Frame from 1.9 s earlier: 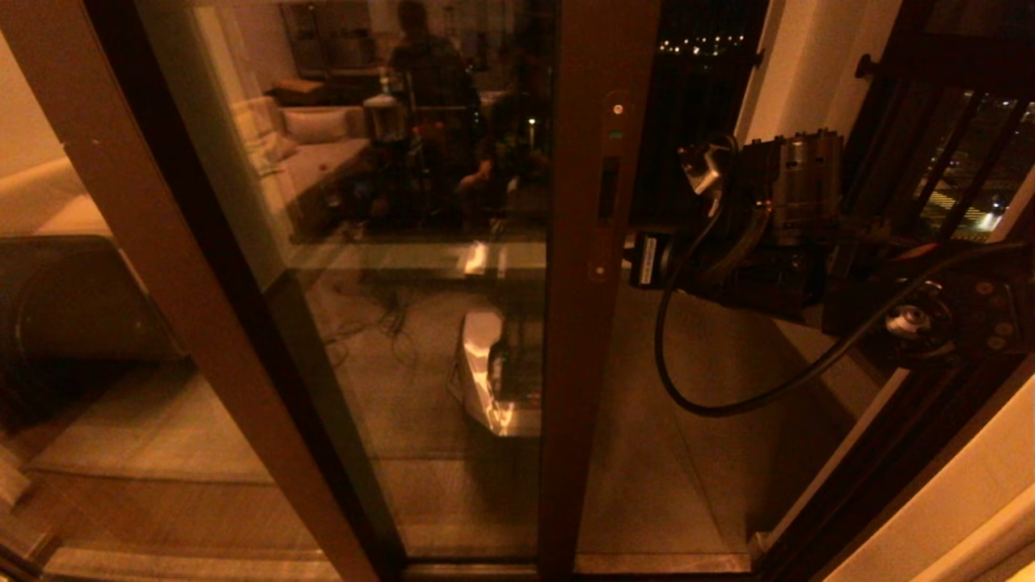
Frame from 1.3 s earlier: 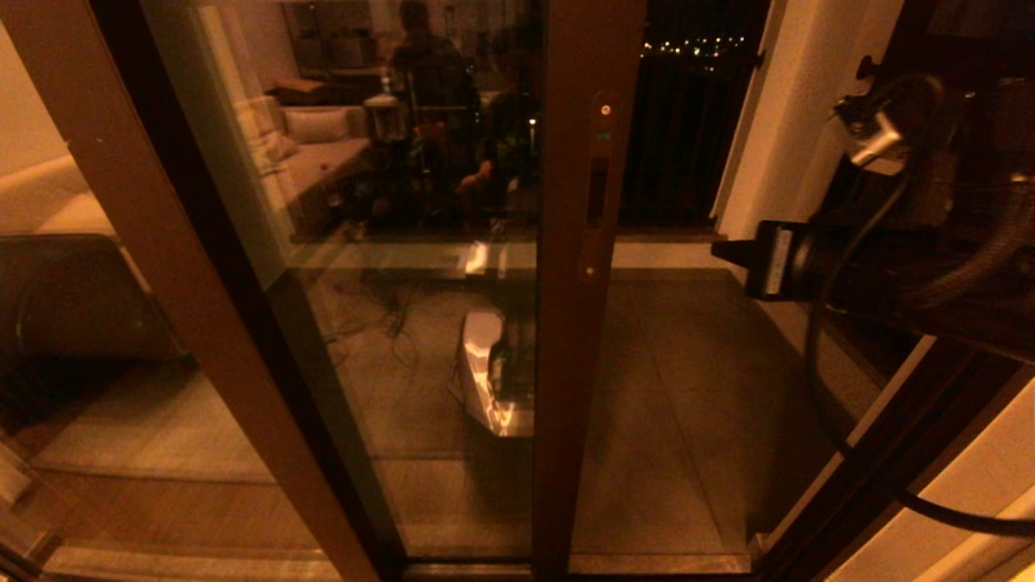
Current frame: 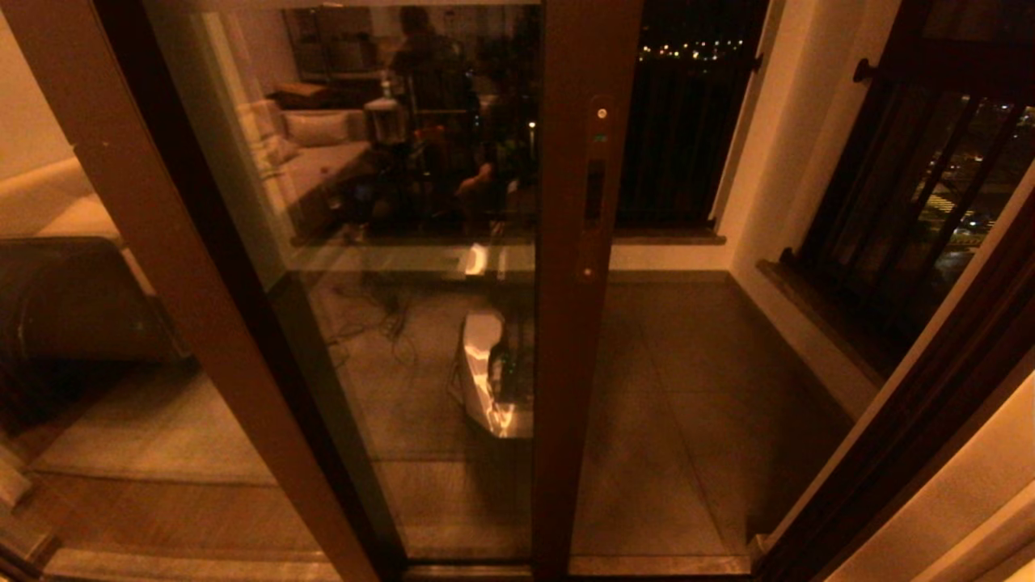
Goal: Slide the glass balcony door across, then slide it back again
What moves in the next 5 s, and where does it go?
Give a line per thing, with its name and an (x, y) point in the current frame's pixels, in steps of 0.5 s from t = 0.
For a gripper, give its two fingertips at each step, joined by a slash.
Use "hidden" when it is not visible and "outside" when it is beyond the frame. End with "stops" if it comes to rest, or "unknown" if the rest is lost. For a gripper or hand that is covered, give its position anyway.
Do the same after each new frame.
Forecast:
left gripper: outside outside outside outside outside outside (243, 280)/(238, 290) (515, 231)/(508, 240) (648, 216)/(642, 223) (677, 219)/(670, 226) (650, 226)/(644, 232)

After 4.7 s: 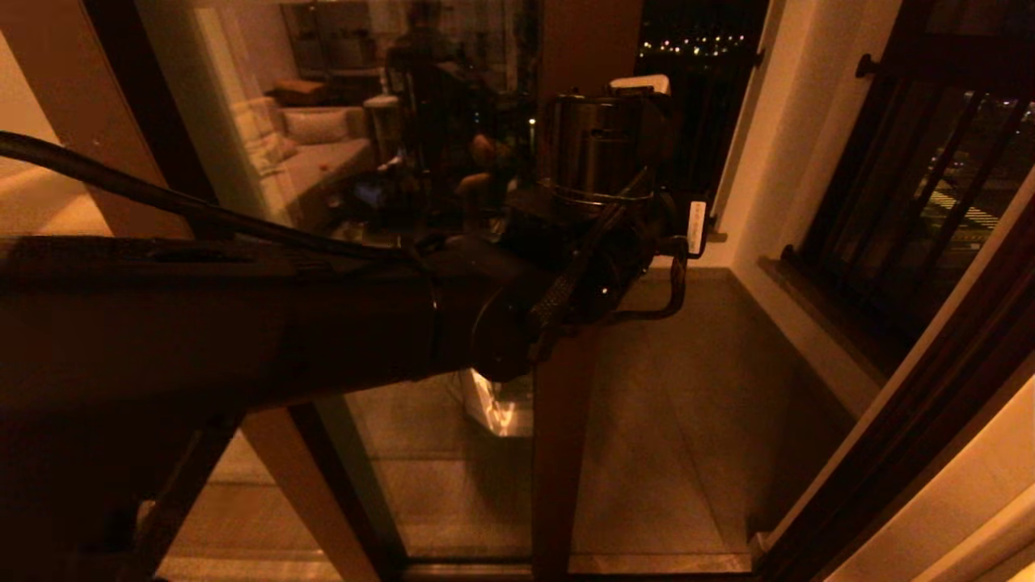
sliding glass door: (409, 268) (409, 268) (406, 268) (397, 268) (380, 268) (361, 269) (343, 270) (327, 270) (310, 271) (294, 272) (280, 273)
left gripper: (671, 222)/(665, 228) (632, 229)/(625, 236) (616, 230)/(610, 236) (600, 225)/(593, 232) (571, 210)/(564, 217) (538, 204)/(531, 211) (505, 201)/(499, 208) (474, 199)/(468, 205) (445, 193)/(438, 199) (416, 191)/(410, 197) (393, 192)/(386, 198)

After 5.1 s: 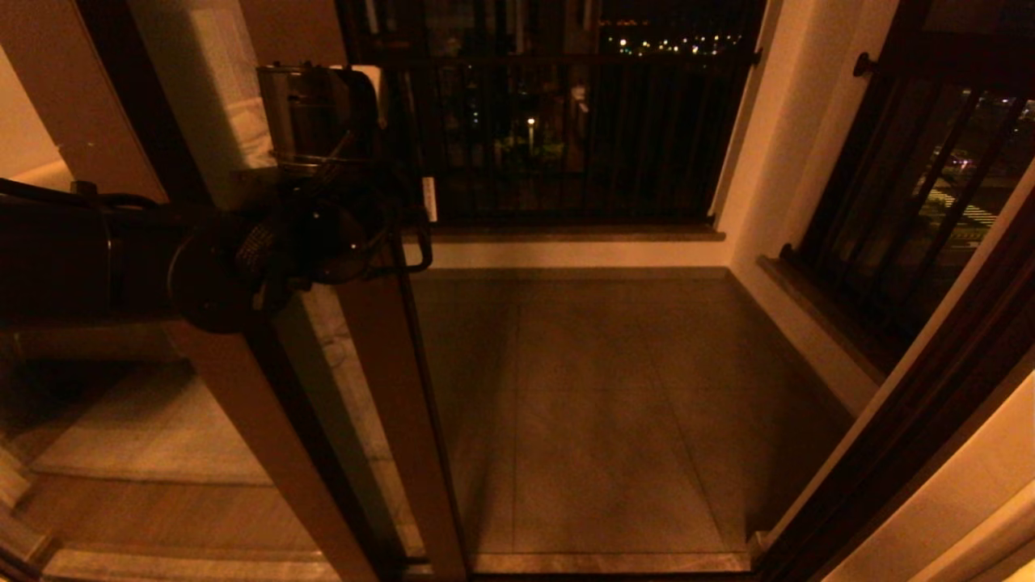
sliding glass door: (277, 273) (261, 274) (251, 275) (245, 275) (241, 275) (237, 275) (234, 275) stops
left gripper: (386, 192)/(380, 199) (357, 193)/(351, 200) (339, 194)/(333, 200) (327, 197)/(321, 204) (321, 197)/(315, 204) (315, 197)/(308, 204) (312, 201)/(306, 208) (310, 206)/(303, 213) (308, 211)/(301, 218) (283, 214)/(277, 220) (256, 217)/(249, 222)

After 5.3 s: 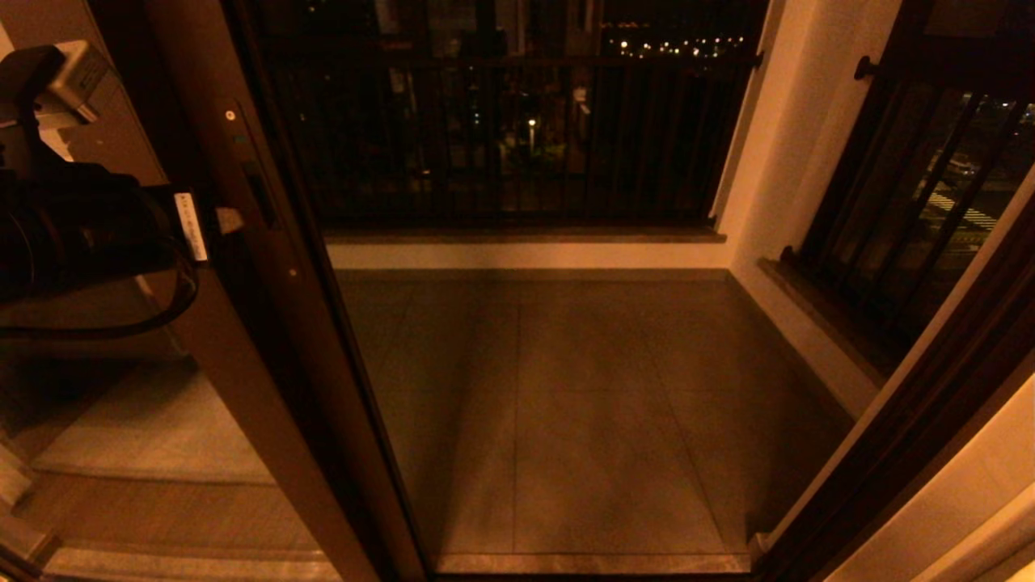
left gripper: (241, 218)/(235, 223) (253, 218)/(247, 223) (283, 213)/(275, 217) (324, 203)/(293, 202) (332, 209)/(280, 206) (342, 197)/(265, 196) (350, 200)/(266, 198) (356, 191)/(267, 192) (356, 191)/(268, 192) (359, 192)/(270, 193) (367, 194)/(280, 195)

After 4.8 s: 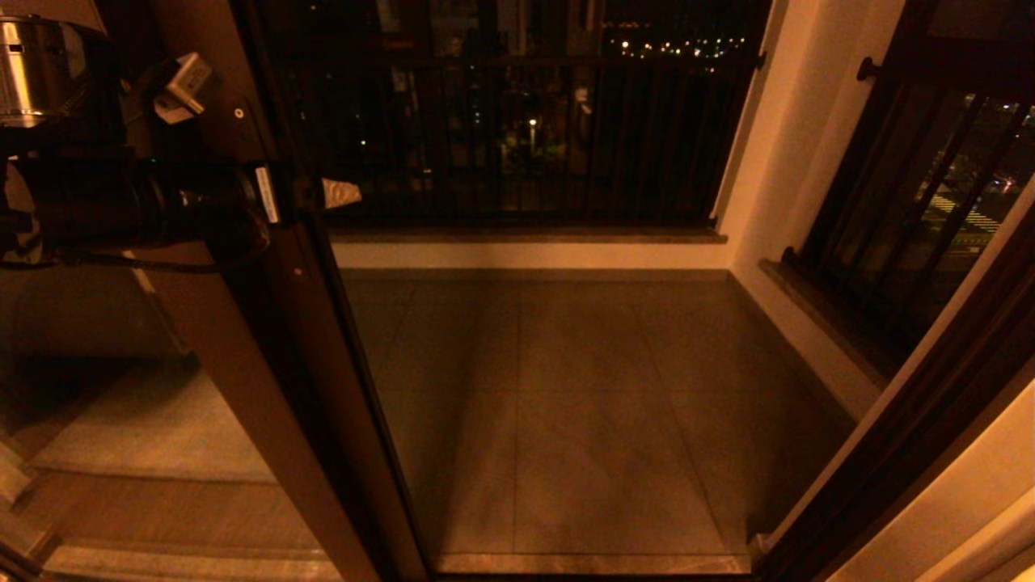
sliding glass door: (233, 275) (243, 275) (255, 275) (262, 275) (271, 273) (278, 273) stops
left gripper: (361, 192)/(272, 194) (377, 195)/(291, 196) (399, 199)/(316, 197) (418, 200)/(334, 198) (455, 206)/(364, 201) (446, 199)/(364, 197) (412, 200)/(364, 200) (410, 204)/(360, 202) (417, 206)/(361, 203) (423, 205)/(366, 202) (429, 205)/(370, 202)

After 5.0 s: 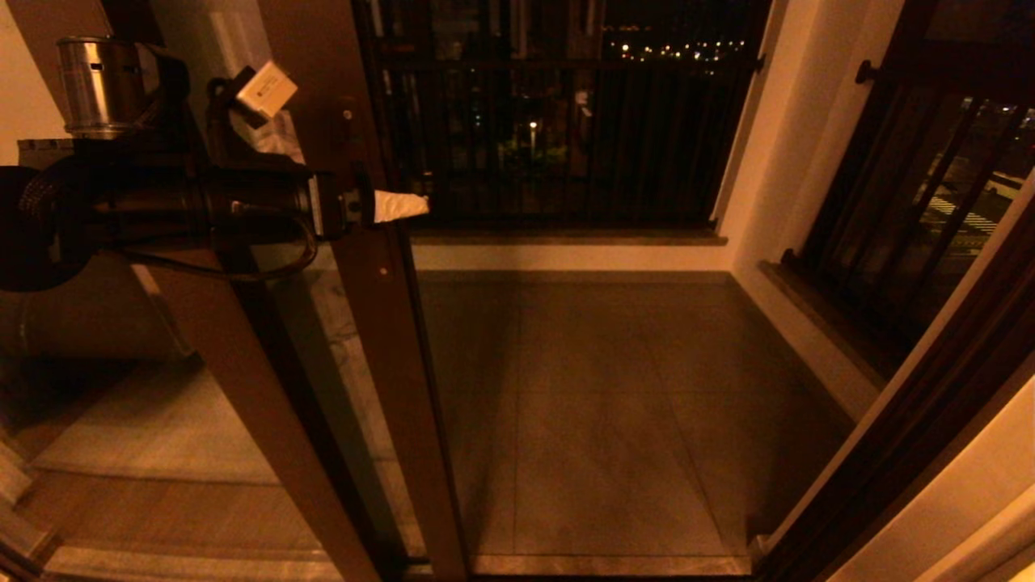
sliding glass door: (283, 273) (286, 273) (288, 273) (290, 273) (293, 272) (295, 272) (302, 271) (315, 270) stops
left gripper: (429, 205)/(370, 202) (439, 205)/(378, 202) (444, 202)/(382, 200) (448, 200)/(386, 198) (453, 198)/(390, 197) (457, 196)/(394, 196) (473, 197)/(409, 196) (499, 199)/(433, 198) (522, 199)/(454, 199) (513, 200)/(450, 200) (506, 200)/(446, 200)

